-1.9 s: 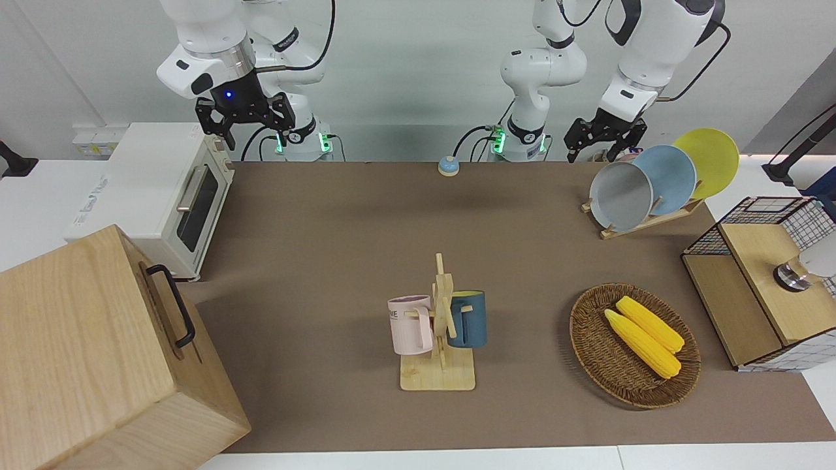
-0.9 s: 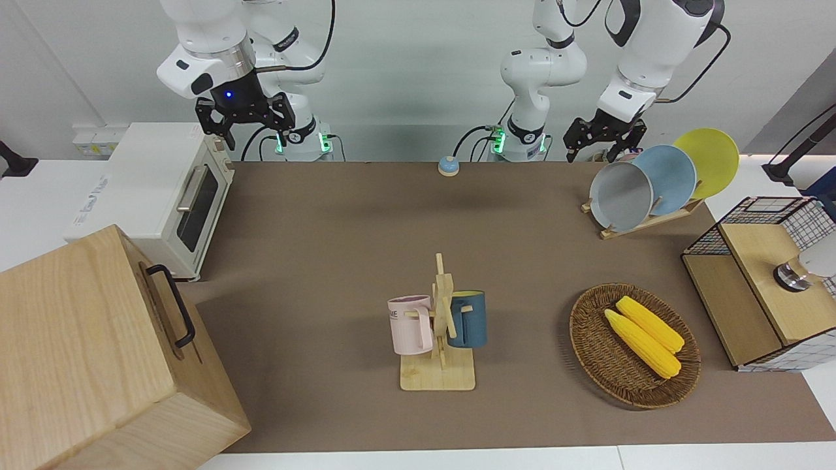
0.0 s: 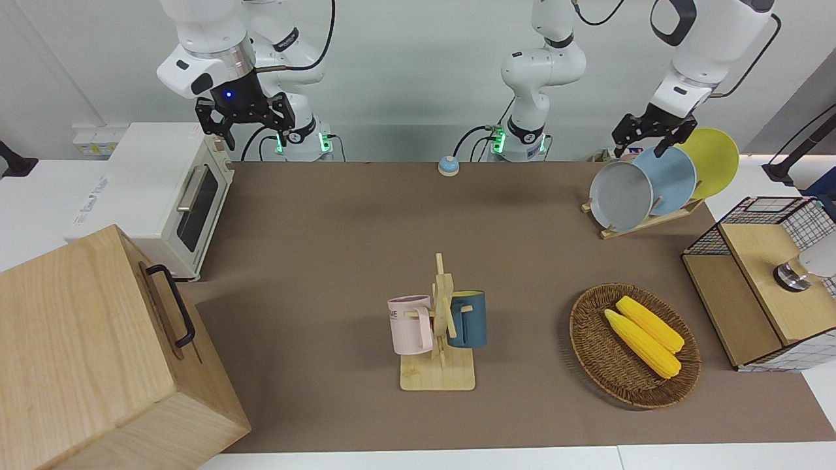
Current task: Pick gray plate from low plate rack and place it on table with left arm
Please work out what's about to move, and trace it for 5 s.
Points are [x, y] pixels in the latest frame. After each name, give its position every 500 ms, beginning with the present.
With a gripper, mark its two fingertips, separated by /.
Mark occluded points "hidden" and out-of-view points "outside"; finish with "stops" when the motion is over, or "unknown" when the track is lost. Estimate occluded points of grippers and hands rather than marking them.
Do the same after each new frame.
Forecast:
gray plate: [620, 196] [620, 196] [620, 196] [620, 196] [620, 196] [620, 196] [620, 195] [620, 195] [623, 193] [621, 184] [596, 176]
robot's left gripper: [618, 155]/[655, 154] [630, 152]/[668, 151] [622, 163]/[658, 161] [621, 175]/[656, 173] [618, 181]/[653, 178] [618, 186]/[651, 183] [624, 188]/[643, 187] [630, 189]/[634, 188] [631, 188]/[635, 188] [638, 179]/[642, 178] [609, 166]/[613, 166]

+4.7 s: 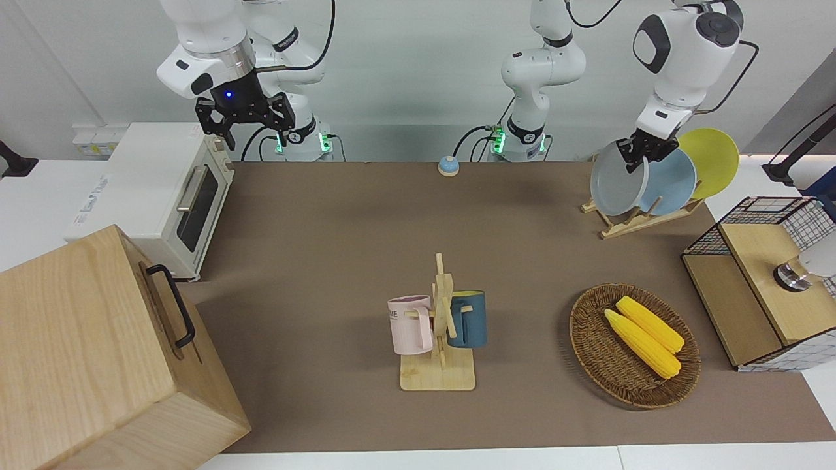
gray plate: [619, 178] [576, 175] [537, 174] [522, 186] [507, 198] [503, 213] [501, 217] [500, 217] [498, 223] stops
robot's left gripper: [632, 171]/[635, 170] [587, 166]/[591, 166] [549, 166]/[552, 166] [525, 185]/[528, 185] [519, 192]/[522, 192] [515, 209]/[517, 209] [514, 212]/[517, 212] [511, 212]/[520, 213] [506, 209]/[531, 212] [513, 210]/[539, 213] [522, 208]/[552, 207]

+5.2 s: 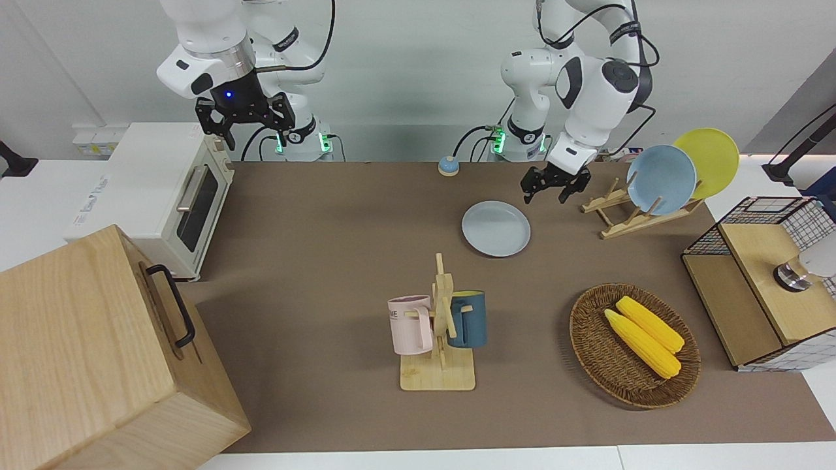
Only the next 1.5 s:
robot's left gripper: [527, 202]/[559, 202] [549, 182]/[584, 180] [563, 162]/[601, 159] [560, 153]/[599, 152]

